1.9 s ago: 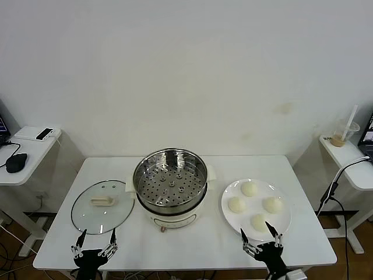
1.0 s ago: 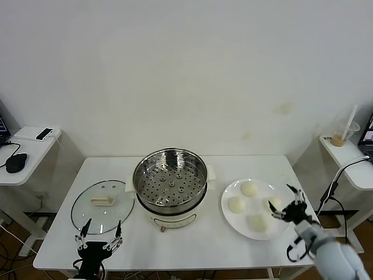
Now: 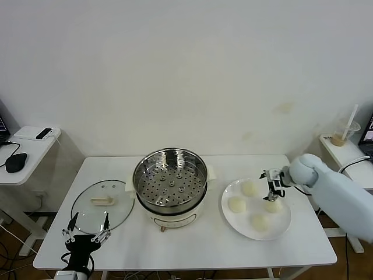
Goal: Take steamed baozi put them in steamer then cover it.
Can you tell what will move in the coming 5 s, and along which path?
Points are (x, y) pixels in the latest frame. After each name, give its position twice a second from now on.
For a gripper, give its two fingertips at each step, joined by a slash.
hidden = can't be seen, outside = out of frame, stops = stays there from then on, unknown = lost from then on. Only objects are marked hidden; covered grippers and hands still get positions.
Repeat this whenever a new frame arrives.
white baozi: (249, 188) (249, 188) (249, 188) (248, 187) (251, 182) (241, 157) (203, 146) (174, 156) (169, 161) (167, 164) (167, 164)
robot's left gripper: (80, 213)/(109, 214) (76, 211)/(105, 212) (75, 212)/(104, 212) (75, 211)/(104, 212) (78, 210)/(107, 211) (80, 210)/(108, 212) (79, 211)/(108, 212) (74, 209)/(104, 210) (75, 207)/(104, 208) (75, 207)/(105, 208) (76, 204)/(106, 205)
robot's right gripper: (259, 180)/(262, 199) (251, 179)/(254, 197) (249, 181)/(252, 197) (250, 181)/(252, 194) (251, 172)/(254, 186) (233, 144)/(237, 159) (189, 139)/(195, 155) (167, 152)/(178, 164) (162, 158)/(175, 166) (160, 159)/(178, 168) (174, 144)/(189, 159)

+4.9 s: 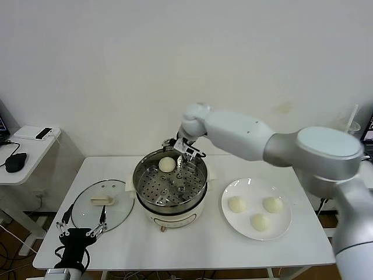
white baozi: (237, 204) (237, 204) (237, 204) (237, 204) (236, 204) (236, 204) (236, 202) (242, 189) (234, 164) (192, 158) (165, 167)
robot's left gripper: (75, 205)/(105, 206) (79, 199)/(109, 202) (84, 198)/(113, 201) (81, 199)/(110, 202) (83, 200)/(112, 202) (82, 199)/(111, 202) (82, 199)/(111, 202) (84, 198)/(113, 202) (86, 196)/(115, 199) (78, 198)/(108, 201) (75, 197)/(105, 200)
robot's right gripper: (169, 147)/(185, 160) (213, 148)/(223, 168) (245, 176)/(253, 197) (242, 190)/(249, 210) (238, 195)/(243, 214) (237, 196)/(241, 213) (237, 196)/(240, 210) (244, 180)/(247, 195) (232, 152)/(235, 168) (186, 150)/(188, 167) (157, 165)/(159, 180)

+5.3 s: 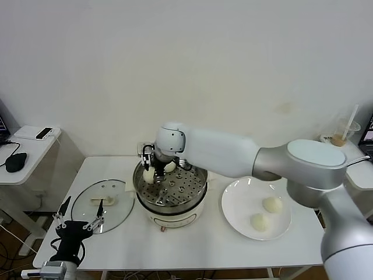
white baozi: (260, 222) (260, 222) (260, 222) (260, 222) (260, 222) (260, 222) (260, 222) (261, 219) (262, 213) (238, 197) (208, 177)
robot's right gripper: (154, 169)/(155, 184) (153, 169)/(154, 189) (171, 155)/(175, 176) (226, 163)/(231, 185) (259, 187)/(265, 209) (264, 207)/(270, 229) (260, 212)/(265, 233) (258, 213)/(261, 230) (260, 208)/(263, 223) (252, 170)/(255, 186) (213, 142)/(218, 158)

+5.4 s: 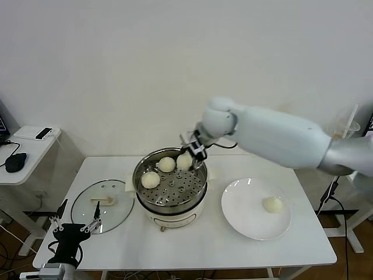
white baozi: (185, 162) (174, 182) (167, 196) stops
white baozi: (273, 205) (273, 205) (273, 205) (273, 205) (273, 205) (273, 205) (273, 205) (272, 204) (271, 202) (270, 193) (251, 163)
robot's left gripper: (69, 200)/(100, 202) (68, 201)/(99, 202) (69, 200)/(99, 202) (70, 198)/(100, 201) (75, 197)/(104, 200) (80, 198)/(109, 202) (78, 200)/(107, 204) (75, 199)/(105, 202) (76, 198)/(105, 202) (75, 196)/(105, 200) (77, 194)/(106, 198)
robot's right gripper: (179, 158)/(187, 173) (166, 182)/(178, 195) (159, 189)/(176, 203) (164, 165)/(180, 183) (216, 158)/(226, 179) (266, 179)/(271, 201) (281, 192)/(284, 212) (274, 194)/(277, 213) (273, 197)/(275, 212) (274, 187)/(275, 202) (251, 153)/(252, 170)

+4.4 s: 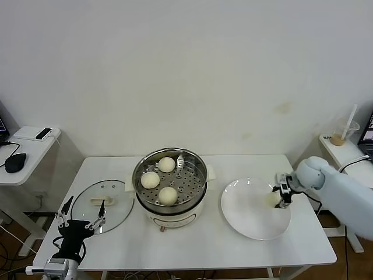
white baozi: (273, 199) (255, 169) (220, 155) (195, 164) (180, 171) (183, 174) (185, 177) stops
robot's left gripper: (75, 197)/(105, 201) (77, 194)/(106, 198) (74, 195)/(104, 199) (71, 196)/(101, 199) (70, 195)/(99, 198) (68, 195)/(98, 198) (68, 194)/(98, 197) (70, 197)/(100, 201) (73, 197)/(97, 208) (84, 198)/(94, 213) (92, 189)/(97, 205)
robot's right gripper: (274, 191)/(275, 206) (258, 160)/(259, 176) (215, 144)/(216, 161) (186, 156)/(186, 172) (185, 164)/(186, 180) (187, 164)/(189, 184) (189, 153)/(188, 174) (205, 136)/(192, 156) (280, 155)/(256, 164) (313, 194)/(286, 197) (322, 209)/(295, 210)

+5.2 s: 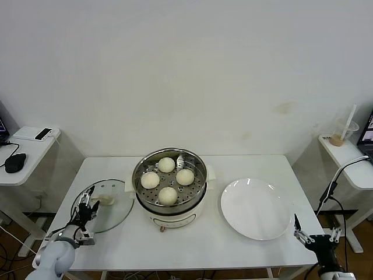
glass lid with cream handle: (103, 206) (103, 201) (103, 201) (102, 201) (100, 200) (93, 200) (77, 196) (78, 185) (114, 175) (143, 172) (153, 173)
robot's left gripper: (94, 187)/(99, 203) (94, 182)/(98, 197) (98, 178)/(101, 193) (98, 176)/(101, 189) (98, 183)/(99, 187) (94, 183)/(95, 184) (67, 178)/(68, 179) (72, 163)/(73, 164) (112, 154)/(112, 155) (140, 151)/(140, 152) (157, 152)/(157, 154)
robot's right gripper: (325, 212)/(297, 213) (325, 216)/(297, 217) (322, 218)/(295, 219) (320, 219)/(293, 220) (315, 217)/(288, 217) (307, 212)/(280, 214) (297, 207)/(271, 211) (288, 208)/(263, 213) (280, 210)/(255, 216) (275, 212)/(250, 218) (269, 213)/(244, 220)

